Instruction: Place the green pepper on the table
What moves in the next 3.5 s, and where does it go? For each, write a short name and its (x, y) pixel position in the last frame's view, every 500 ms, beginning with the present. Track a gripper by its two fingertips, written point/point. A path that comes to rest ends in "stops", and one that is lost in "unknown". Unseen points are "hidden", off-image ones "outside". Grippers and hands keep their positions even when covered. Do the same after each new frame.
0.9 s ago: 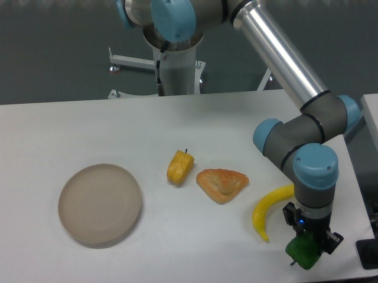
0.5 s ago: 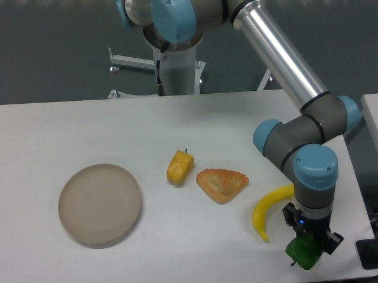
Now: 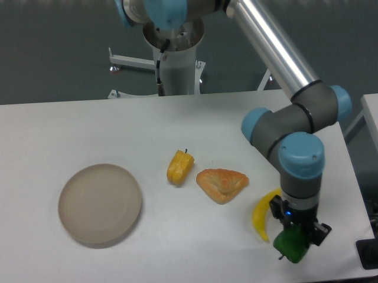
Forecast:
green pepper: (292, 243) (247, 231) (203, 226) (189, 228) (190, 230) (192, 231) stops
gripper: (310, 242)/(296, 233) (259, 226)/(245, 219) (210, 224)/(198, 217) (198, 227)/(186, 220) (201, 230)/(189, 223) (202, 231)/(190, 224) (204, 232)/(189, 223) (216, 234)/(188, 217)

